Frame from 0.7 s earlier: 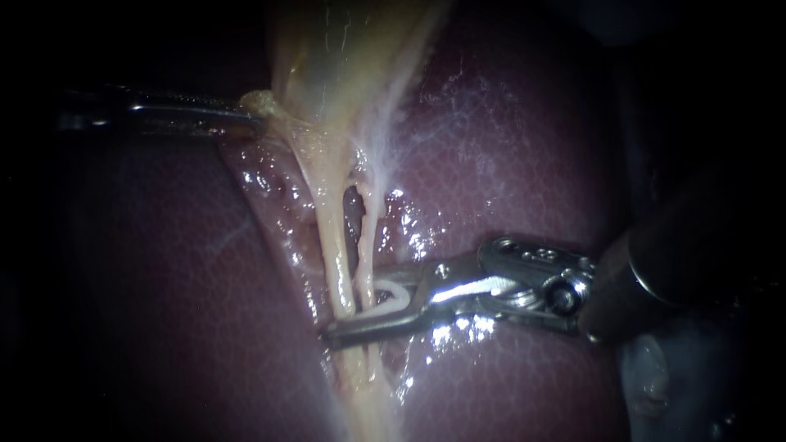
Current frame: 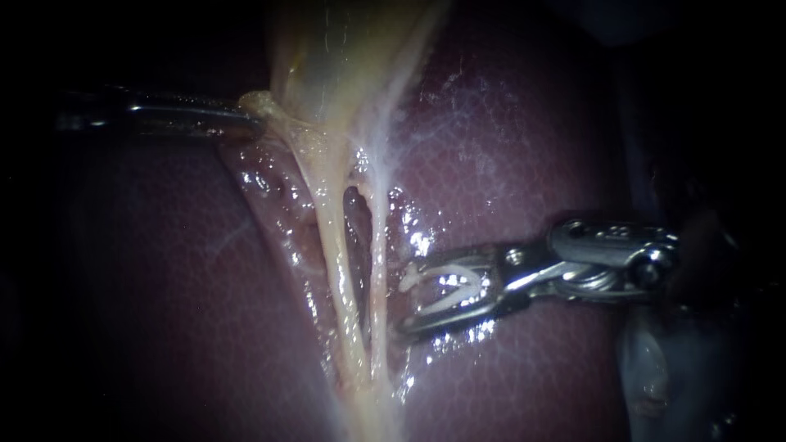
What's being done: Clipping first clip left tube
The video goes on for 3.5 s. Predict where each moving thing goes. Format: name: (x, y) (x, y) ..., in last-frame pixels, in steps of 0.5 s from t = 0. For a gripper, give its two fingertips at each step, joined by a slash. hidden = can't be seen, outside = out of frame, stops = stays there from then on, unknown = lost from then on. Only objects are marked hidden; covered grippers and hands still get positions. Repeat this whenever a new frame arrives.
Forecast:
white surgical clip: (442, 291) (425, 290) (407, 290) (389, 293) (366, 311) (354, 324) (350, 327) (348, 329)
right gripper: (405, 269)/(399, 330) (388, 269)/(382, 330) (370, 269)/(364, 329) (351, 273)/(348, 335) (325, 292)/(325, 355) (308, 312)/(310, 365) (301, 327)/(303, 362) (296, 336)/(298, 361)

